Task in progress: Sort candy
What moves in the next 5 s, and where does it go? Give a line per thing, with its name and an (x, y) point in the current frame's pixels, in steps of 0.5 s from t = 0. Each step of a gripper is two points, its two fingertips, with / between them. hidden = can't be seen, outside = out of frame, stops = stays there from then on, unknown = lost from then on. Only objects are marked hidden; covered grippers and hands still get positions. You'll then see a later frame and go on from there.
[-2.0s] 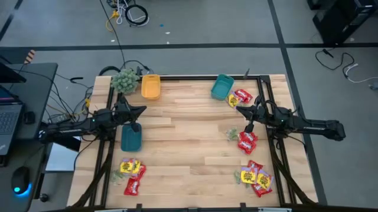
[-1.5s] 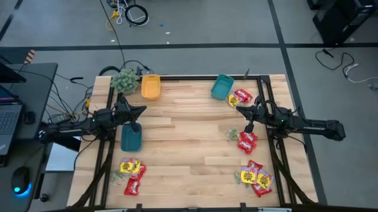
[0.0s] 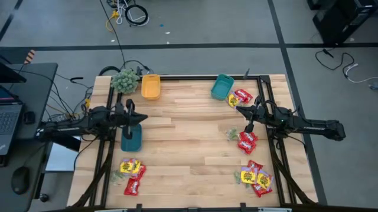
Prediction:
yellow candy packet: (126, 166) (126, 166) (126, 166) (126, 166) hidden hidden hidden hidden hidden (167, 163) (167, 163)
yellow candy packet: (134, 167) (134, 167) (134, 167) (134, 167) hidden hidden hidden hidden hidden (170, 165) (170, 165)
robot's left gripper: (148, 118)/(148, 118) (154, 126)/(154, 126) (155, 148)/(155, 148) (141, 162)/(141, 162) (133, 173)/(134, 177) (134, 168)/(135, 175) (134, 166)/(134, 168) (136, 160)/(136, 160) (155, 159)/(155, 159) (161, 153)/(160, 156) (162, 154)/(161, 159)

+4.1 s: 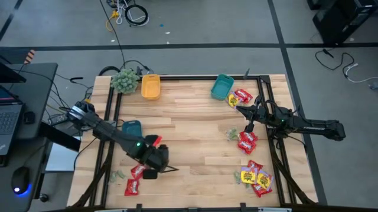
yellow candy packet: hidden (167, 163) (167, 163) (168, 160) (162, 138) hidden hidden hidden hidden (135, 131) (135, 131)
robot's left gripper: (157, 157)/(157, 158) (161, 154)/(161, 155) (163, 153)/(161, 159) (161, 151)/(161, 156) (158, 138)/(158, 138) (135, 132)/(135, 132) (131, 134)/(131, 134) (134, 133)/(136, 135) (152, 140)/(152, 142) (156, 163)/(156, 166) (164, 157)/(165, 163)

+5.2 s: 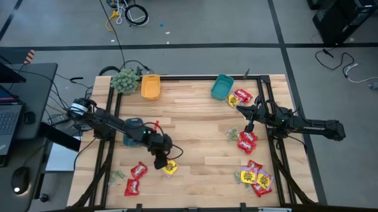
blue container: (133, 132) (133, 132) (133, 132) (133, 132) (133, 132) (133, 132) (133, 132) (133, 132) (133, 132) (135, 131) (143, 128)
yellow candy packet: (169, 167) (169, 167) (169, 168) (166, 164) (156, 145) hidden hidden hidden (134, 136) (136, 135) (144, 132)
robot's left gripper: (164, 154)/(166, 160) (166, 155)/(168, 160) (169, 157)/(170, 162) (167, 156)/(167, 156) (150, 138)/(150, 138) (136, 127)/(136, 127) (136, 130)/(136, 130) (132, 130)/(133, 131) (133, 127)/(136, 132) (141, 128)/(141, 128) (156, 121)/(156, 121)

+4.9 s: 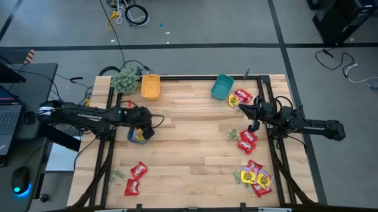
blue container: (139, 130) (158, 120) (182, 108) (186, 104) stops
yellow candy packet: (140, 134) (159, 124) (184, 111) (187, 107) stops
yellow candy packet: (234, 100) (234, 100) (234, 100) (234, 100) (234, 100) (234, 100) (234, 100) (225, 101) (209, 102) (193, 104) (187, 104)
robot's left gripper: (152, 123)/(152, 123) (173, 114)/(173, 114) (192, 96)/(192, 96) (186, 94)/(186, 94) (179, 106)/(179, 106) (174, 105)/(174, 105) (173, 104)/(173, 104) (170, 112)/(170, 112) (173, 110)/(173, 110) (175, 112)/(175, 112) (177, 111)/(177, 111)
robot's right gripper: (239, 105)/(239, 105) (237, 104)/(237, 104) (233, 101)/(233, 100) (226, 102)/(227, 102) (233, 101)/(236, 99) (233, 97)/(237, 94) (233, 96)/(235, 95) (233, 95)/(233, 95) (200, 97)/(200, 97) (187, 96)/(187, 96) (188, 98)/(191, 94)

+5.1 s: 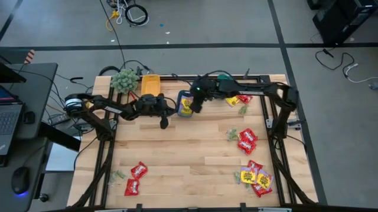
teal container: (222, 87) (222, 87) (221, 87) (214, 87) stops
yellow candy packet: (233, 100) hidden (233, 100) (233, 100) hidden hidden hidden (198, 107) (183, 105) stops
robot's left gripper: (178, 111)/(178, 111) (177, 108)/(177, 108) (177, 108)/(177, 108) (176, 109)/(176, 109) (176, 109)/(176, 109) (176, 109)/(176, 109) (175, 104)/(175, 104) (173, 98)/(173, 98) stops
robot's right gripper: (195, 99)/(197, 95) (225, 104)/(226, 103) (231, 88)/(231, 88) (227, 94)/(227, 94) (229, 107)/(232, 103) (233, 106)/(233, 105) (232, 110)/(232, 110) (199, 108)/(199, 108) (189, 111)/(189, 111) (187, 111)/(188, 105) (187, 105)/(187, 105)

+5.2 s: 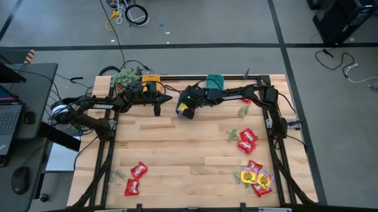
yellow candy packet: (248, 175) (248, 175) (248, 175) (248, 175) (248, 175) (246, 176) (242, 175) (235, 175) stops
robot's left gripper: (172, 98)/(172, 98) (172, 98)/(172, 98) (174, 101)/(174, 101) (175, 102)/(175, 102) (174, 104)/(174, 104) (174, 105)/(174, 105) (174, 105)/(174, 105) (174, 104)/(174, 104) (174, 104)/(174, 105) stops
robot's right gripper: (186, 104)/(186, 104) (188, 102)/(188, 102) (212, 141)/(212, 141) (245, 166)/(247, 164) (252, 173)/(258, 170) (249, 174)/(254, 172) (247, 170)/(247, 170) (228, 149)/(228, 149) (230, 162)/(231, 158) (233, 168)/(236, 160) (236, 169)/(237, 163)

